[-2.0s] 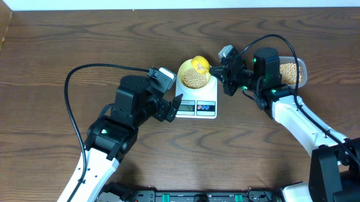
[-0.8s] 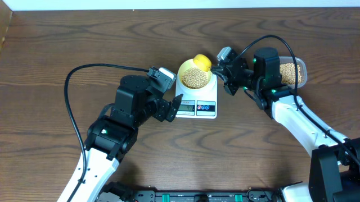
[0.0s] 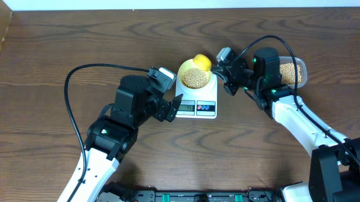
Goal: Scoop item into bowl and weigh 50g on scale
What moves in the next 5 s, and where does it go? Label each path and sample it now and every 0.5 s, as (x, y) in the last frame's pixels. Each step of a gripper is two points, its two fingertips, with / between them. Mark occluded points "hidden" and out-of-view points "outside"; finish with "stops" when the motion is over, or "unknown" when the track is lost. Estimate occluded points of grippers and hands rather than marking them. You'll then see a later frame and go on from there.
yellow measuring scoop: (205, 65) (211, 59) (240, 43) (259, 56) (278, 69) (282, 72) (280, 71) (281, 70) (282, 67) (275, 59) (259, 53)
robot's right gripper: (212, 69)/(212, 69) (212, 61)/(212, 61) (246, 49)/(246, 49) (279, 60)/(279, 60) (284, 77)/(284, 77) (281, 79)/(281, 79) (276, 77)/(276, 77) (282, 76)/(282, 76) (285, 69)/(285, 69) (280, 62)/(280, 62) (263, 58)/(263, 58)

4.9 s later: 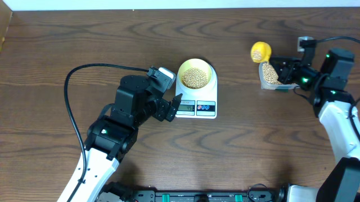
yellow measuring scoop: (264, 54) (238, 52) (229, 53) (221, 55) (214, 57) (209, 62) stops
robot's right gripper: (269, 58)/(269, 58) (242, 56)/(242, 56) (232, 57)/(232, 57) (225, 60)/(225, 60) (219, 62)/(219, 62) (214, 66)/(214, 66) (212, 68)/(212, 68) (212, 68)/(212, 68) (212, 68)/(212, 68) (212, 68)/(212, 68) (215, 65)/(215, 65)

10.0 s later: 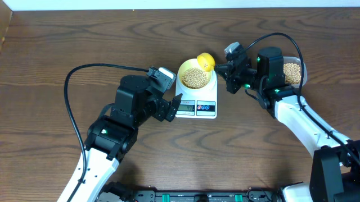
yellow measuring scoop: (209, 63) (208, 65) (208, 65) (208, 65) (208, 63) (211, 57) (217, 50) (222, 43) (245, 41) (271, 43) (279, 50)
robot's right gripper: (216, 68)/(216, 68) (215, 69)/(215, 69) (215, 69)/(215, 69) (215, 69)/(215, 69) (215, 68)/(215, 68) (215, 67)/(215, 67) (224, 55)/(224, 55) (230, 48)/(230, 48) (251, 46)/(251, 46) (277, 47)/(277, 47) (287, 55)/(287, 55)

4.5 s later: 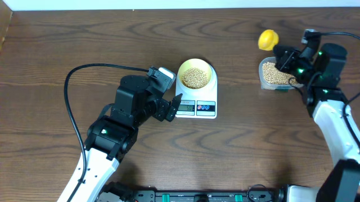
yellow measuring scoop: (271, 43) (279, 50) (288, 57) (294, 62) (297, 64) (296, 68) (295, 71) (292, 75) (287, 77) stops
robot's right gripper: (277, 47)/(277, 47) (287, 55)/(287, 55) (292, 65)/(292, 65) (294, 66)/(294, 66) (299, 67)/(299, 67) (295, 69)/(295, 69) (297, 69)/(297, 69) (291, 75)/(291, 75) (279, 71)/(291, 83) (275, 71)/(294, 87) (291, 79)/(317, 92)

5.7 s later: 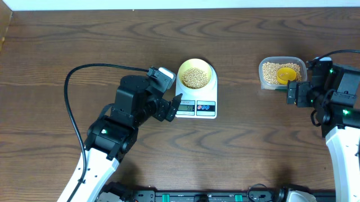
robot's left gripper: (156, 80)/(181, 95) (156, 80)/(181, 95) (156, 80)/(181, 95) (156, 80)/(181, 95) (156, 80)/(181, 95) (156, 80)/(181, 95) (156, 80)/(181, 95) (156, 80)/(181, 95) (156, 80)/(181, 95) (156, 80)/(181, 95) (153, 88)/(178, 104)

